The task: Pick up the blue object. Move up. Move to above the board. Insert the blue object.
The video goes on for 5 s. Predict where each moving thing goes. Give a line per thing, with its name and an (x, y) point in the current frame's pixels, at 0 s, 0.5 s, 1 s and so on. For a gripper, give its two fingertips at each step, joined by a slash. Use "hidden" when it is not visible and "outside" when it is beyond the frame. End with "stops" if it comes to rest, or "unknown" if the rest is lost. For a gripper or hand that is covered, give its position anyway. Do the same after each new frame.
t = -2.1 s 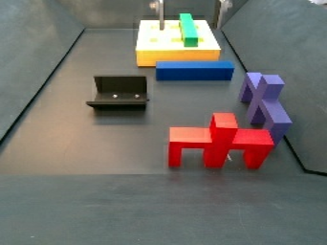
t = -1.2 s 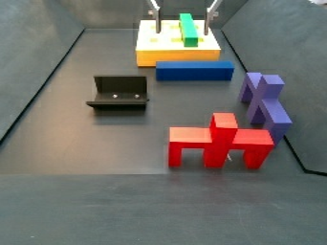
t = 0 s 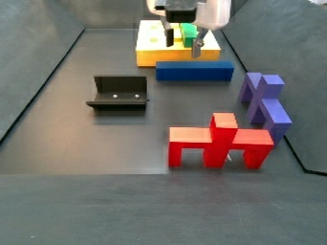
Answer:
blue rectangular bar: (195, 71) (195, 71) (195, 71) (195, 71) (195, 71) (195, 71) (196, 74) (196, 73) (196, 72) (193, 72) (195, 55)
gripper: (170, 45)/(194, 56) (182, 47)/(198, 59) (190, 50)/(202, 63) (194, 55)/(204, 69) (196, 58)/(204, 72) (195, 62)/(202, 77) (195, 65)/(199, 74) (195, 65)/(198, 72) (195, 64)/(198, 71) (193, 63)/(195, 70) (195, 46)/(198, 52)

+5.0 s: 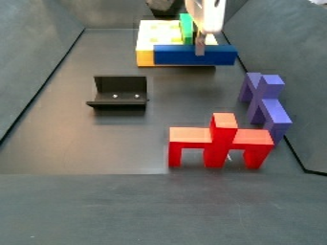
blue rectangular bar: (195, 55) (201, 11) hidden hidden hidden hidden hidden hidden hidden (171, 4) (168, 17)
gripper: (195, 46)/(198, 52) outside outside outside outside outside outside outside outside outside (160, 9)/(172, 10)

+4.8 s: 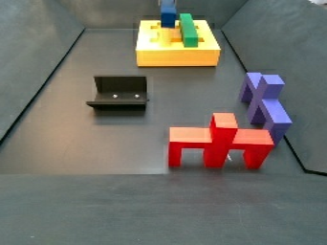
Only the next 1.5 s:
blue rectangular bar: (168, 11) (168, 27) (167, 28) (165, 30)
gripper: (160, 1)/(173, 1) (160, 19)/(172, 19) (159, 21)/(171, 21) (157, 23)/(168, 23)

